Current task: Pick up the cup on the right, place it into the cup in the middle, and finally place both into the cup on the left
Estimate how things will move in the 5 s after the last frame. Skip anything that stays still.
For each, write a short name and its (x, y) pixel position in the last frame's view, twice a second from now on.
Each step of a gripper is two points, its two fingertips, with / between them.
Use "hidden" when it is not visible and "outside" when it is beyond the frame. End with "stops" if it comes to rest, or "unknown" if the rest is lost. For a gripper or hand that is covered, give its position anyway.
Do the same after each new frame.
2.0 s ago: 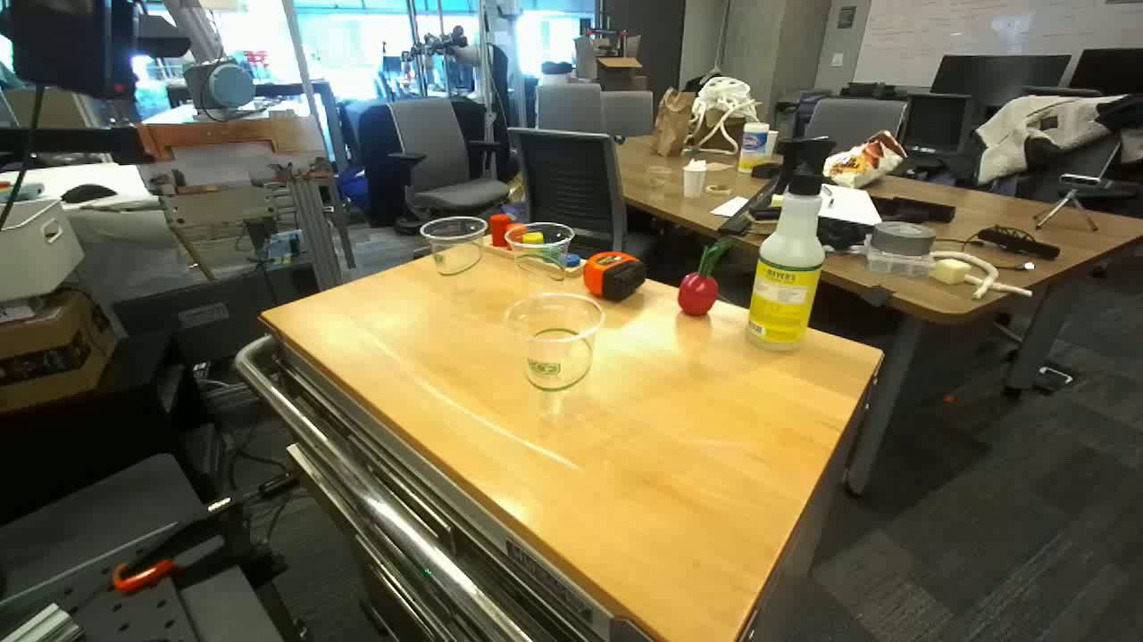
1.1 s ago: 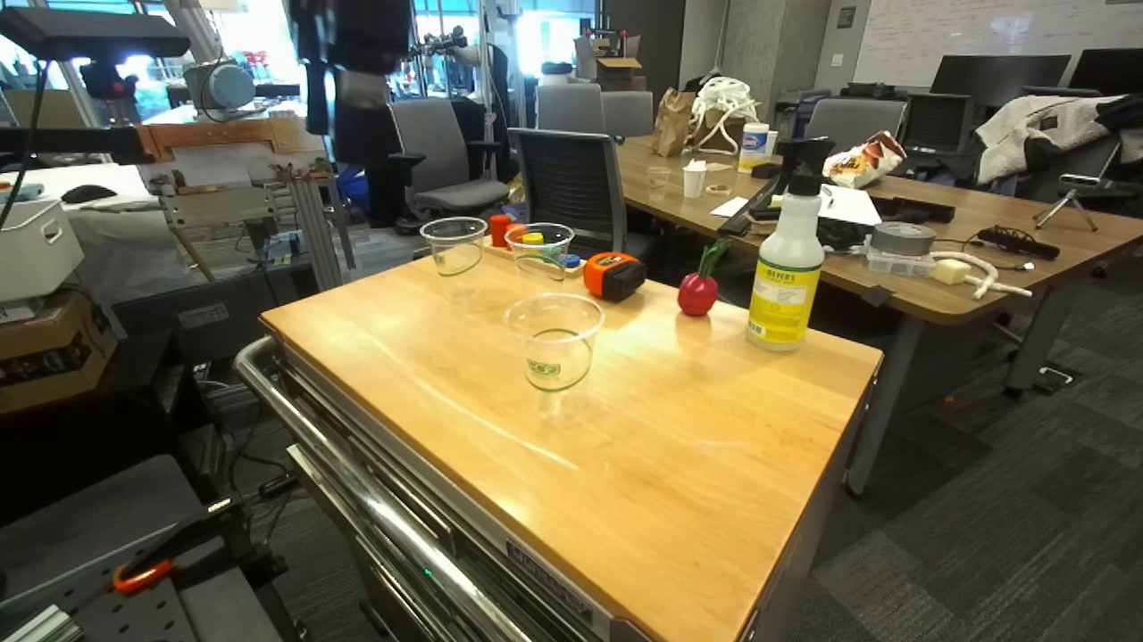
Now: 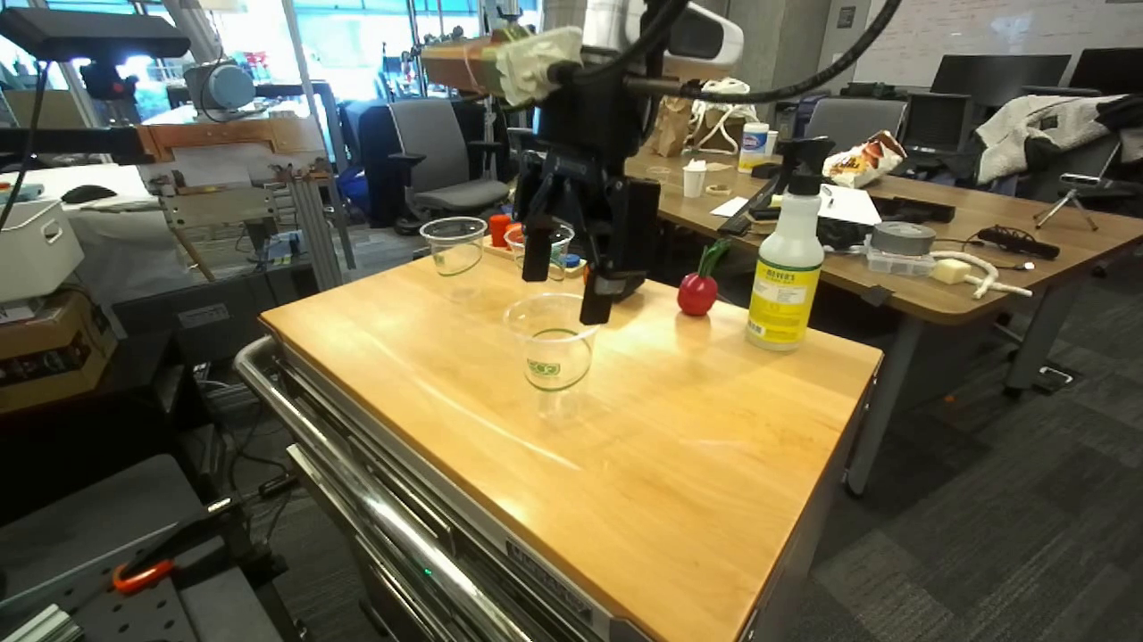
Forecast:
clear plastic cup with green logo: (557, 357) (557, 357) (557, 357) (545, 339) (545, 250) (561, 162) (546, 181) (546, 227) (548, 262) stops
gripper: (595, 325)/(537, 287) (592, 365)/(538, 324) (584, 378)/(558, 357) (554, 358)/(552, 354) (562, 265)/(561, 261) (573, 159)/(572, 157) (556, 186)/(555, 184) (559, 220)/(557, 218) (556, 229)/(542, 215) (568, 227)/(535, 205) (565, 249)/(530, 227)

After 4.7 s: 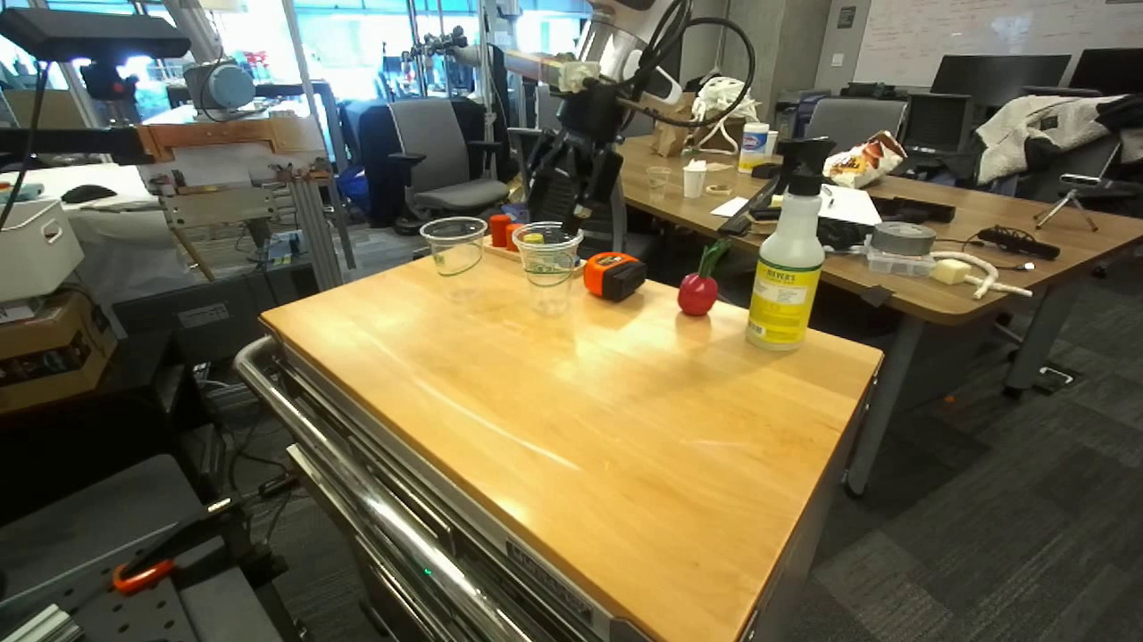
clear plastic cup with green logo: (548, 264) (550, 264) (556, 261) (562, 259) (557, 240) (525, 177) (479, 146) (427, 163) (427, 178) stops
clear plastic cup with green stripe: (548, 269) (550, 269) (556, 267) (562, 264) (558, 245) (526, 182) (481, 152) (429, 169) (429, 184) stops
gripper: (568, 236)/(533, 214) (568, 259)/(533, 236) (574, 279)/(550, 261) (570, 277)/(566, 273) (582, 263)/(580, 261) (567, 176)/(565, 175) (481, 137)/(479, 136) (440, 167)/(438, 166) (441, 181)/(438, 180) stops

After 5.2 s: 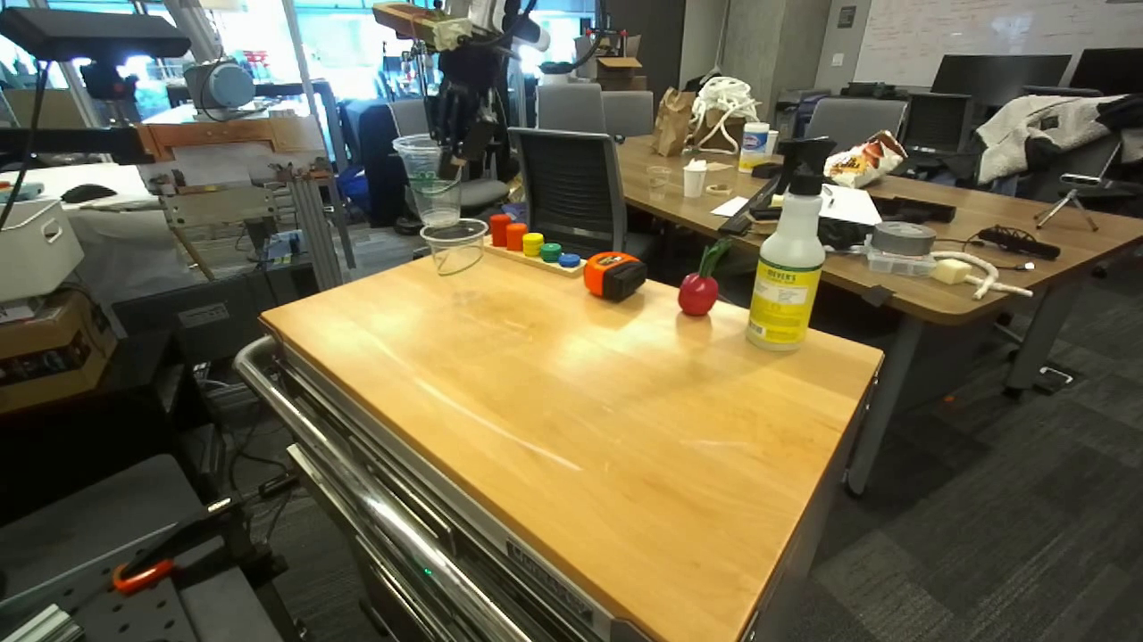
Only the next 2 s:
clear plastic cup with green logo: (432, 180) (448, 201) (464, 253) stops
clear plastic cup with green stripe: (434, 185) (449, 207) (466, 259) stops
gripper: (448, 183)/(446, 182) (466, 201)/(463, 200) (475, 213)/(460, 206) (488, 199)/(448, 183) (493, 141)/(444, 128)

